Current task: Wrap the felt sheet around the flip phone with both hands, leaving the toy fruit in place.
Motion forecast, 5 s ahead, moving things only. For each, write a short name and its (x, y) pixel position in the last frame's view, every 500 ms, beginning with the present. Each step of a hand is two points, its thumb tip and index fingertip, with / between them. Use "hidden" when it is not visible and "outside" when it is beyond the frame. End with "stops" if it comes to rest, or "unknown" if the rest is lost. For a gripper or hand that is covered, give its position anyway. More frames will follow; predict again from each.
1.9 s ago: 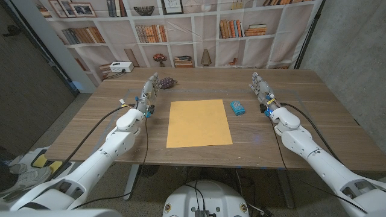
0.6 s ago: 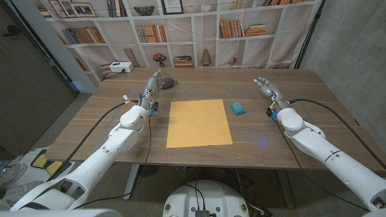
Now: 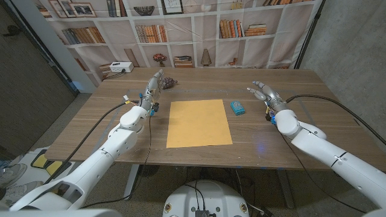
blue flip phone: (238, 108) (238, 108) (238, 108) (238, 108) (238, 108) (238, 107) (238, 107) (239, 106) (239, 105) (239, 102) (236, 100)
right robot hand: (247, 89)/(253, 82) (242, 93)/(249, 81) (239, 100)/(247, 87) (237, 105)/(245, 91) (236, 108)/(243, 94) (235, 109)/(241, 96) (235, 110)/(240, 99) (236, 111)/(241, 99) (236, 110)/(243, 99) (234, 106)/(243, 96) (230, 105)/(239, 95)

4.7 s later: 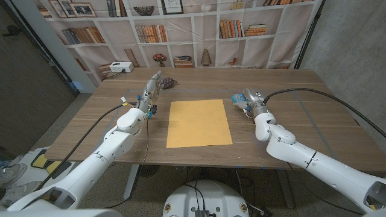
blue flip phone: (239, 99) (234, 101) (228, 103) (221, 106) (212, 109) (205, 111) (199, 112) (195, 113) stops
left robot hand: (157, 77)/(160, 71) (161, 78)/(162, 73) (166, 80)/(164, 76) (168, 83)/(163, 79) (166, 89)/(158, 82) (164, 92)/(156, 84) (166, 93)/(155, 86) (168, 93)/(156, 86) stops
right robot hand: (233, 104)/(242, 93) (229, 106)/(237, 96) (224, 108)/(232, 98) (217, 111)/(225, 101) (208, 115)/(216, 103) (199, 117)/(209, 105) (193, 118)/(203, 107) (189, 119)/(198, 107) stops

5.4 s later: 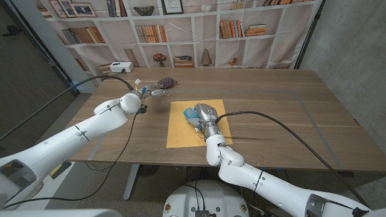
blue flip phone: (192, 115) (193, 115) (195, 115) (197, 115) (199, 114) (200, 114) stops
yellow felt sheet: (198, 123) (199, 122) (200, 121) (202, 119) (204, 118) (205, 117) stops
left robot hand: (169, 92)/(157, 85) (169, 91)/(160, 83) (170, 90)/(162, 82) (172, 90)/(165, 82) (174, 89)/(168, 82) (177, 88)/(172, 81) (180, 85)/(176, 80) stops
right robot hand: (187, 120)/(195, 108) (189, 120)/(196, 108) (193, 119)/(199, 107) (198, 115)/(204, 104) (203, 112)/(209, 101) (212, 109)/(218, 98) (217, 113)/(224, 101) (223, 113)/(230, 99) (221, 111)/(230, 101) (222, 111)/(230, 101) (223, 108)/(232, 99)

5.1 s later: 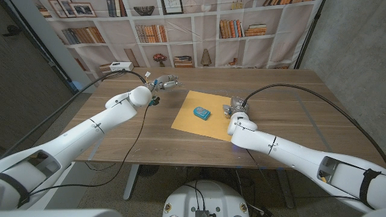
yellow felt sheet: (207, 116) (207, 116) (210, 115) (211, 114) (212, 112) (213, 110) (212, 110) (211, 111) (210, 114) stops
left robot hand: (181, 83)/(178, 78) (181, 83)/(178, 78) (182, 83)/(179, 77) (182, 83)/(180, 76) (183, 83)/(182, 77) (183, 86)/(180, 81) (178, 94)/(175, 87) (176, 102)/(172, 94) (177, 108)/(174, 98) (178, 117)/(178, 104) (180, 121)/(180, 107)
right robot hand: (223, 107)/(232, 98) (225, 105)/(234, 96) (227, 106)/(235, 95) (229, 104)/(235, 95) (230, 99)/(235, 91) (229, 95)/(233, 87) (226, 95)/(229, 87) (220, 99)/(224, 91) (215, 104)/(218, 96) (213, 108)/(216, 102) (213, 110)/(216, 104)

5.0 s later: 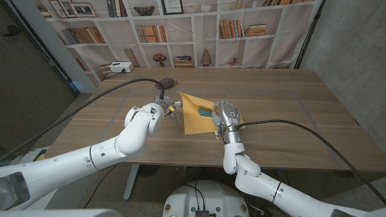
left robot hand: (180, 121)/(180, 107) (184, 125)/(185, 110) (187, 129)/(191, 113) (186, 130)/(190, 117) (184, 127)/(189, 116) (184, 123)/(188, 113) (184, 119)/(187, 109) (185, 110)/(187, 101) (186, 103)/(187, 94) (188, 102)/(189, 94) (192, 100)/(194, 93)
right robot hand: (213, 110)/(216, 104) (215, 112)/(217, 105) (216, 113)/(218, 106) (216, 113)/(218, 106) (216, 113)/(218, 106) (215, 115)/(217, 108) (213, 117)/(215, 110) stops

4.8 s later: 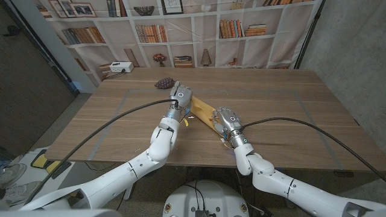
yellow felt sheet: (206, 115) (208, 117) (209, 117) (209, 118) (209, 118) (208, 119) (209, 120) (209, 120) stops
left robot hand: (190, 101)/(191, 93) (195, 98)/(197, 92) (198, 99)/(200, 93) (199, 99)/(200, 94) (195, 99)/(197, 93) (195, 102)/(197, 96) (196, 104)/(198, 97) (196, 105)/(199, 98) (197, 105)/(200, 97) (198, 105)/(201, 96) (199, 104)/(204, 95)
right robot hand: (213, 119)/(214, 112) (212, 119)/(213, 112) (212, 119)/(212, 111) (211, 119)/(211, 110) (209, 118)/(209, 110) (207, 118)/(207, 111) (207, 116)/(208, 110) (207, 114)/(209, 108) (211, 107)/(211, 101) (215, 98)/(213, 93) (218, 92)/(216, 88)

